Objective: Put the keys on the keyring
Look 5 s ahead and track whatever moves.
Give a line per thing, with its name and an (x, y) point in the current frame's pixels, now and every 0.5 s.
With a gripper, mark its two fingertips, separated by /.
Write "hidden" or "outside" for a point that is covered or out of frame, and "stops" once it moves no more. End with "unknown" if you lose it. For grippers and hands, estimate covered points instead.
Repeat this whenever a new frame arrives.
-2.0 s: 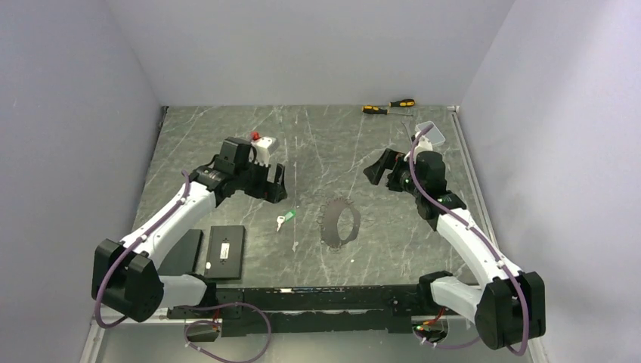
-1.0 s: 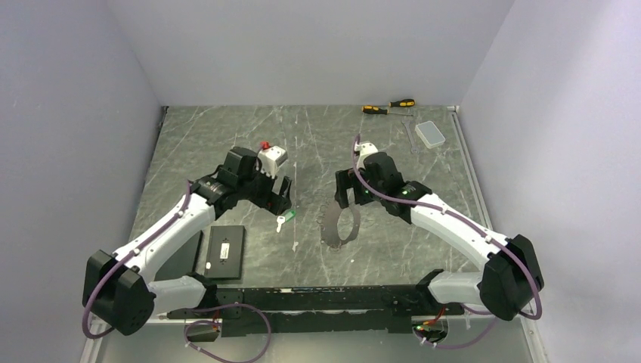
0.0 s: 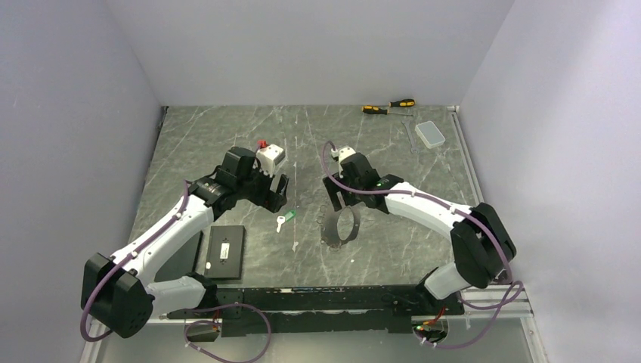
large flat metal keyring plate: (340, 223) (340, 223) (340, 223) (340, 223) (325, 206) (326, 193) (335, 188) (322, 198) (319, 214) (329, 235) (329, 239)
robot's left gripper: (263, 188)/(285, 201) (265, 190)/(286, 202) (267, 194)/(286, 205) (268, 194)/(286, 205) (268, 195)/(286, 206) (268, 196)/(286, 207) (268, 193)/(286, 204) (274, 191)/(289, 207) (292, 198)/(298, 219) (317, 210)/(319, 225) (321, 220)/(322, 229)
robot's right gripper: (334, 201)/(356, 191) (346, 197)/(359, 192) (345, 200)/(355, 197) (348, 202)/(355, 200) (348, 201)/(348, 201) (340, 196)/(341, 196) (346, 179)/(346, 179) (333, 185)/(333, 184) (324, 212)/(324, 211) (321, 224)/(321, 224) (326, 224)/(326, 223)

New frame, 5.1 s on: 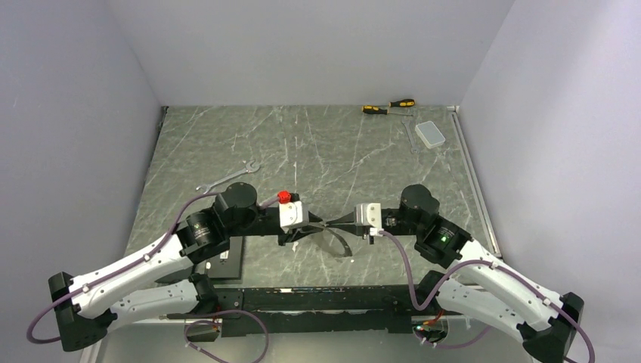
large flat metal keyring plate: (329, 240) (336, 243) (331, 242) (326, 244) (328, 241) (329, 240) (330, 238) (328, 241) (332, 246) (334, 252) (334, 262)
robot's left gripper: (322, 221)/(323, 229) (324, 223)/(325, 226) (328, 226)/(328, 226) (324, 226)/(324, 226) (327, 224)/(327, 224) (327, 224)/(327, 224) (322, 214)/(326, 231) (310, 212)/(316, 241) (318, 225)/(320, 241) (321, 242)/(321, 243) (322, 251)/(322, 251)
robot's right gripper: (326, 224)/(326, 223) (327, 225)/(327, 224) (327, 229)/(327, 221) (333, 235)/(333, 219) (330, 226)/(331, 217) (328, 222)/(328, 222) (331, 223)/(331, 222) (331, 224)/(331, 224) (332, 233)/(332, 232) (335, 237)/(335, 237) (335, 243)/(335, 242)

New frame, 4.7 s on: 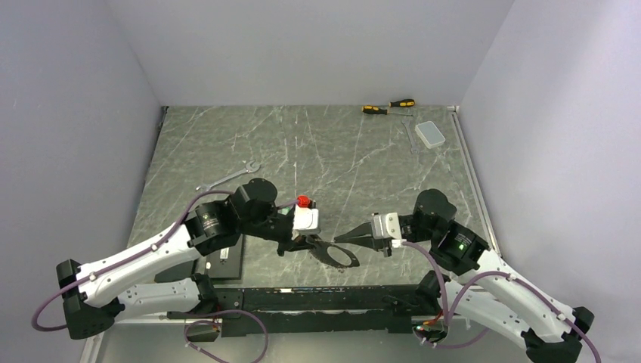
large flat metal keyring plate: (334, 255) (333, 266) (333, 271) (333, 276) (332, 278) (327, 279) (323, 278) (321, 273) (317, 267) (316, 255) (317, 247)
robot's left gripper: (321, 245)/(321, 246) (323, 255)/(322, 256) (322, 256)/(322, 257) (323, 259)/(323, 260) (324, 263)/(324, 264) (320, 263)/(320, 263) (316, 257)/(316, 258) (314, 256)/(314, 256) (312, 253)/(311, 254) (308, 243)/(308, 244) (308, 237)/(308, 238)
robot's right gripper: (335, 239)/(335, 239) (334, 246)/(334, 245) (336, 250)/(336, 249) (336, 251)/(336, 250) (335, 253)/(335, 253) (332, 255)/(332, 255) (328, 250)/(328, 250) (328, 248)/(328, 247) (331, 252)/(329, 234) (325, 241)/(332, 214) (312, 237)/(318, 220)

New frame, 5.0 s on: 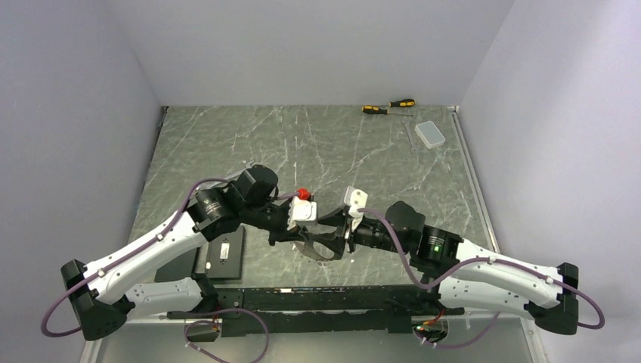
large flat metal keyring plate: (317, 247) (321, 247) (322, 256) (321, 263) (322, 259) (326, 253) (331, 248) (332, 253) (325, 253) (327, 247) (329, 246)
robot's left gripper: (308, 237)/(308, 238) (308, 237)/(308, 238) (298, 224)/(298, 250) (299, 233)/(298, 247) (312, 238)/(309, 253) (316, 235)/(312, 252) (323, 235)/(321, 247) (324, 238)/(324, 240) (323, 231)/(323, 233) (322, 226)/(322, 227) (318, 229)/(319, 232)
robot's right gripper: (311, 236)/(317, 221) (307, 233)/(307, 232) (311, 246)/(311, 245) (318, 257)/(318, 255) (318, 255)/(318, 254) (320, 247)/(320, 246) (322, 242)/(322, 241) (325, 236)/(325, 235) (329, 242)/(334, 221) (330, 230)/(330, 228) (327, 236)/(327, 235)

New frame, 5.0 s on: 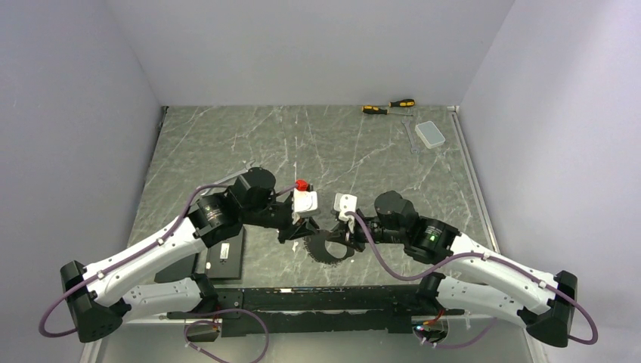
large flat metal keyring plate: (330, 247) (333, 250) (335, 252) (336, 252) (336, 251) (336, 255) (340, 249) (340, 246) (341, 246) (343, 249) (348, 250)
robot's left gripper: (319, 229)/(319, 232) (319, 230)/(319, 233) (319, 232)/(319, 232) (313, 226)/(314, 242) (311, 233)/(312, 245) (314, 224)/(315, 244) (320, 227)/(324, 254) (332, 233)/(332, 234) stops
robot's right gripper: (327, 237)/(327, 236) (329, 238)/(329, 237) (332, 242)/(332, 241) (332, 241)/(333, 240) (333, 239)/(333, 238) (331, 246)/(331, 245) (342, 239)/(342, 238) (340, 236)/(340, 235) (340, 237)/(340, 236) (340, 241)/(342, 230) (343, 237)/(347, 219)

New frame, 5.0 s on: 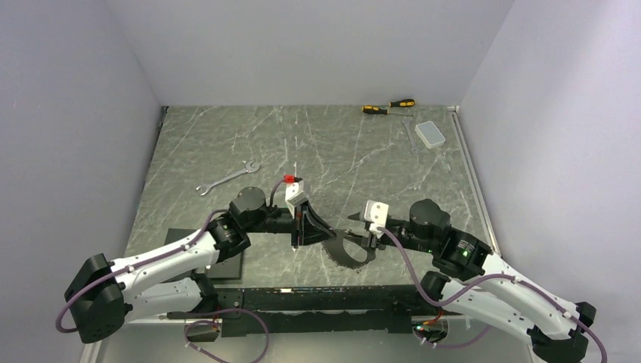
large flat metal keyring plate: (349, 250) (351, 258) (320, 234) stops
robot's left gripper: (335, 232)/(335, 234) (334, 240)/(334, 242) (316, 222)/(317, 223) (319, 228)/(320, 230) (321, 229)/(322, 230) (321, 229)/(322, 231) (321, 229)/(321, 231) (321, 229)/(321, 230) (318, 224)/(322, 237) (311, 213)/(315, 230) (314, 216)/(315, 225)
robot's right gripper: (343, 238)/(347, 219) (344, 246)/(347, 219) (341, 256)/(345, 226) (325, 229)/(327, 219) (321, 230)/(322, 222) (321, 227)/(322, 224) (321, 227)/(322, 225) (324, 225)/(324, 225) (324, 224)/(324, 223) (323, 221)/(323, 221) (323, 217)/(323, 216)

